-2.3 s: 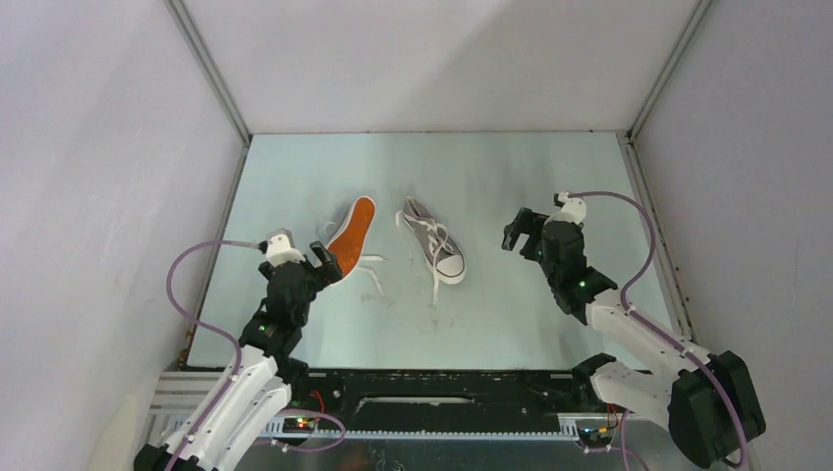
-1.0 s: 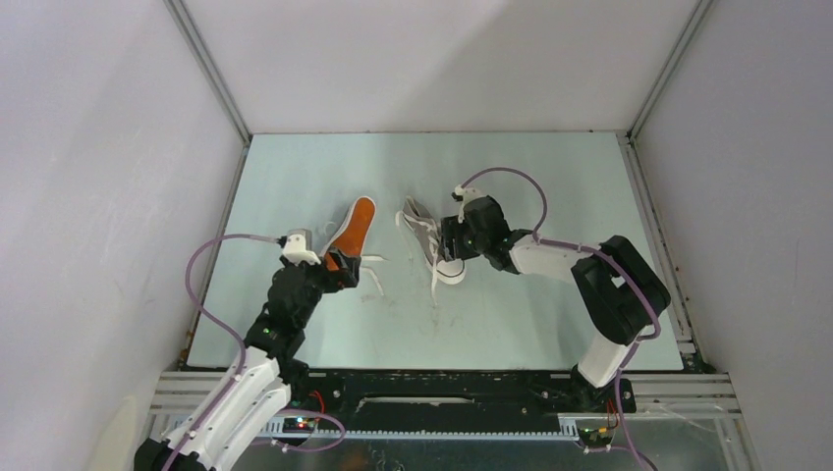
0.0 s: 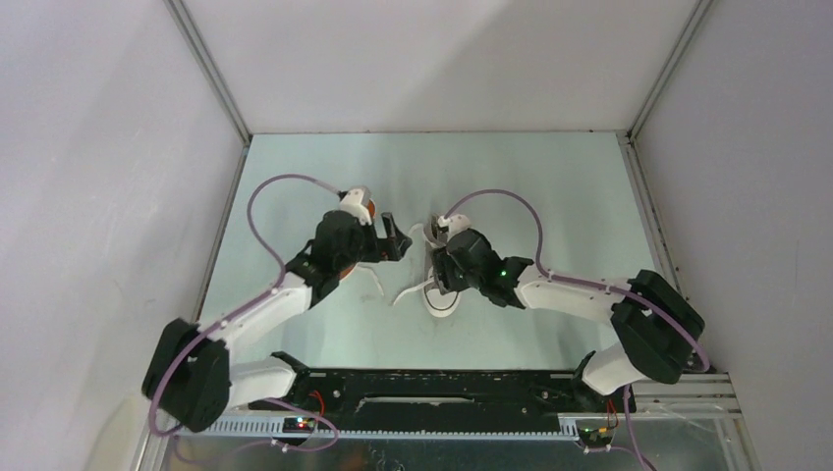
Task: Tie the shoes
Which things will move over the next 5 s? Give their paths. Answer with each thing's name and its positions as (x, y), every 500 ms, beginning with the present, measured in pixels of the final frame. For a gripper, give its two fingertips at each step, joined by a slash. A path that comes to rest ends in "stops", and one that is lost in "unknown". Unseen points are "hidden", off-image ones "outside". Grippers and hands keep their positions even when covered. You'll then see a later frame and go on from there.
robot's left gripper: (380, 240)/(410, 240) (382, 248)/(408, 249) (379, 250)/(402, 252) (393, 247)/(400, 249) (385, 253)/(385, 253) (373, 241)/(373, 241) (378, 251)/(378, 251) (378, 252)/(378, 252) (379, 253)/(379, 253) (345, 258)/(345, 258) (349, 266)/(349, 266)
robot's right gripper: (438, 278)/(456, 270) (456, 260)/(469, 259) (448, 269)/(456, 271) (460, 263)/(460, 263) (473, 242)/(476, 243) (455, 260)/(476, 257) (427, 275)/(450, 266) (438, 272)/(441, 271) (455, 261)/(455, 261) (526, 249)/(526, 249) (519, 242)/(519, 242)

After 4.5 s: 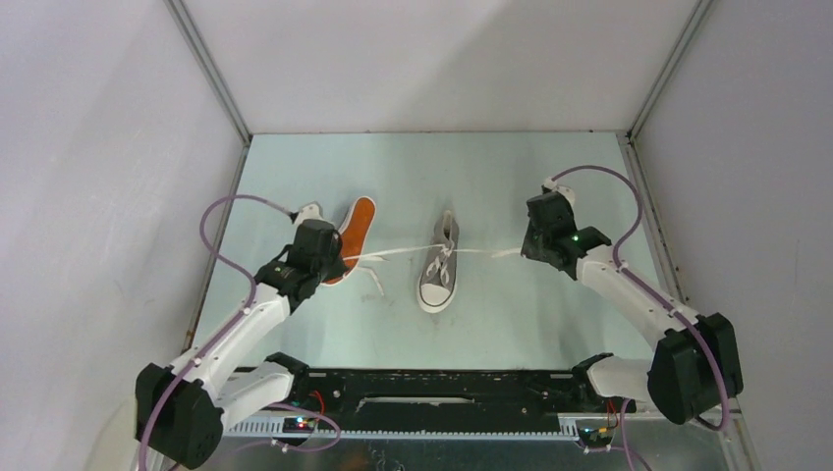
robot's left gripper: (341, 262)/(341, 262) (352, 265)/(352, 265) (360, 238)/(360, 238) (417, 256)/(417, 256) (473, 270)/(473, 270) (460, 274)/(478, 281) (418, 248)/(437, 250) (430, 258)/(438, 257) (434, 251)/(434, 251) stops
robot's right gripper: (529, 249)/(529, 249) (517, 242)/(517, 242) (511, 230)/(511, 230) (490, 232)/(490, 232) (489, 227)/(489, 227) (484, 228)/(484, 228) (468, 251)/(468, 251) (444, 267)/(444, 267) (433, 268)/(441, 270) (449, 253)/(449, 253) (439, 257)/(439, 257)

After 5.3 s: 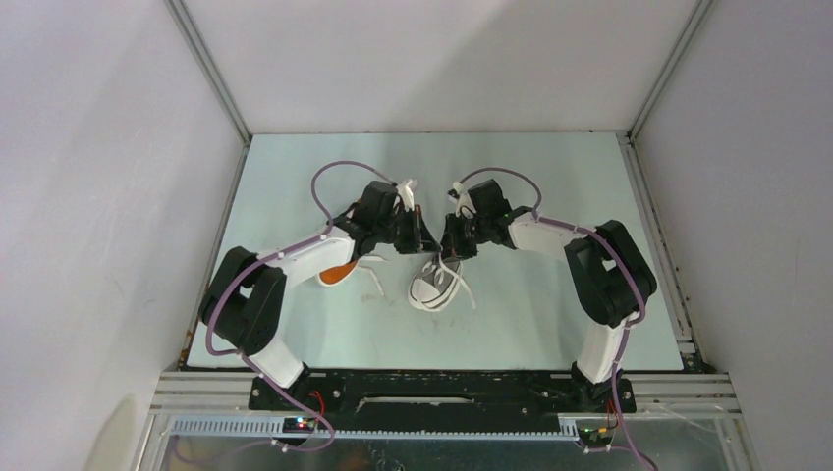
robot's left gripper: (439, 249)/(439, 249) (418, 260)/(430, 259) (407, 284)/(420, 284) (416, 285)/(421, 285) (421, 286)/(421, 286) (416, 263)/(416, 263) (424, 250)/(424, 250) (430, 248)/(430, 248) (428, 252)/(428, 252) (413, 252)/(421, 249) (412, 249)/(422, 247)
robot's right gripper: (434, 261)/(434, 261) (431, 262)/(431, 262) (429, 264)/(429, 264) (428, 264)/(429, 264) (428, 266)/(430, 266) (427, 269)/(431, 270) (422, 269)/(427, 270) (419, 267)/(424, 268) (422, 269)/(422, 269) (445, 264)/(445, 264) (432, 235)/(432, 235)

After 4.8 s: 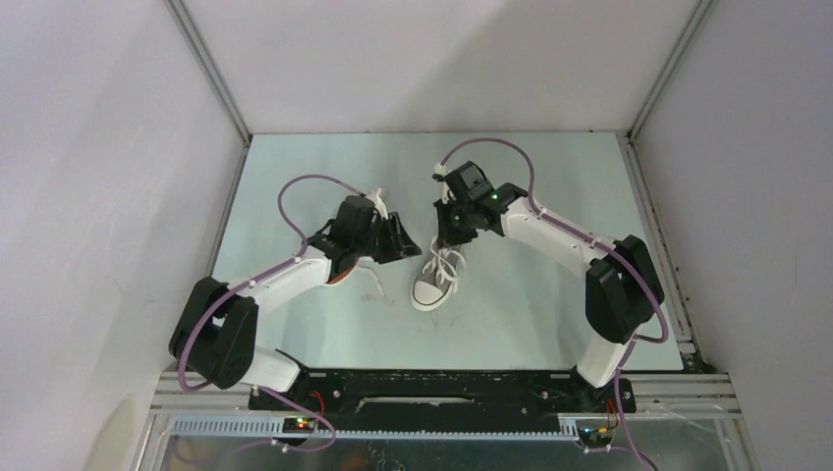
robot's left gripper: (410, 253)/(420, 251) (415, 244)/(425, 242) (418, 237)/(427, 236) (426, 233)/(431, 232) (424, 227)/(431, 225) (412, 216)/(424, 215) (421, 215)/(429, 214) (424, 211)/(424, 211) (425, 215)/(425, 215) (418, 214)/(418, 214) (417, 218)/(417, 218)
robot's right gripper: (440, 246)/(440, 246) (428, 236)/(428, 236) (423, 227)/(423, 227) (420, 222)/(420, 222) (418, 215)/(418, 215) (418, 211)/(418, 211) (418, 206)/(418, 206) (430, 223)/(445, 223) (447, 268)/(461, 264) (440, 261)/(449, 259) (448, 270)/(461, 267)

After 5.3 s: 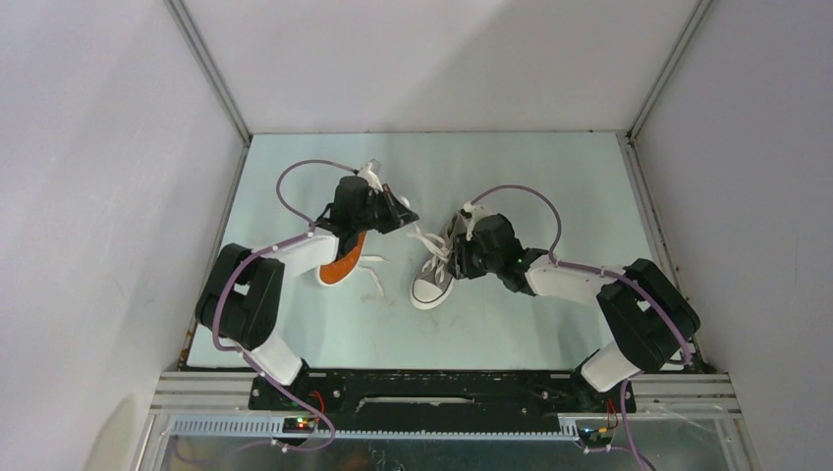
robot's left gripper: (416, 216)/(416, 216) (416, 219)/(416, 219) (408, 224)/(408, 224) (382, 220)/(382, 220) (368, 236)/(368, 236) (368, 231)/(368, 231) (366, 258)/(366, 258) (360, 254)/(380, 254) (387, 245)/(404, 253) (409, 250)/(416, 254) (407, 244)/(407, 244)
robot's right gripper: (447, 267)/(458, 265) (452, 265)/(453, 265) (487, 261)/(487, 261) (565, 270)/(565, 270) (567, 277)/(567, 277) (558, 264)/(558, 264) (568, 272)/(568, 272) (516, 251)/(536, 254) (494, 255)/(511, 255) (486, 254)/(503, 254) (481, 260)/(494, 260)

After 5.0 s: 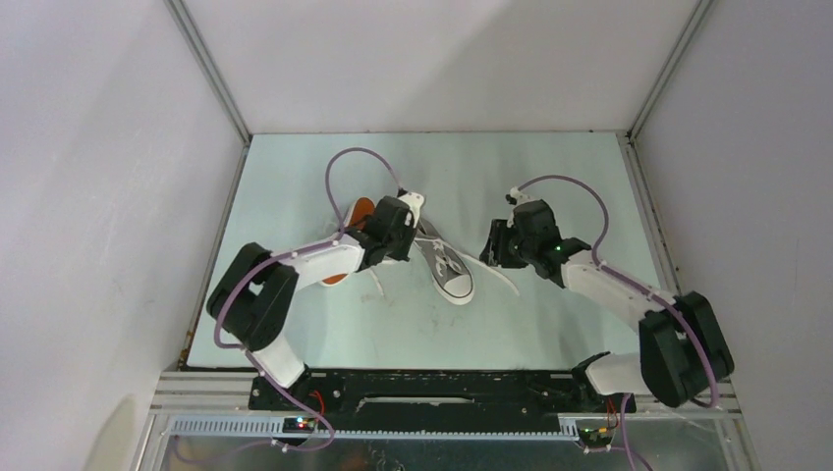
robot's left gripper: (406, 247)/(406, 247) (414, 248)/(416, 249) (420, 242)/(420, 242) (422, 229)/(422, 229) (432, 217)/(432, 217) (432, 214)/(432, 214) (435, 218)/(435, 218) (426, 227)/(444, 231) (427, 222)/(457, 231) (445, 218)/(456, 222) (453, 222)/(453, 222)
robot's right gripper: (481, 257)/(495, 258) (467, 281)/(477, 281) (462, 273)/(471, 273) (447, 225)/(461, 219) (439, 225)/(451, 216) (440, 220)/(444, 217) (445, 215)/(445, 215) (451, 213)/(451, 213) stops

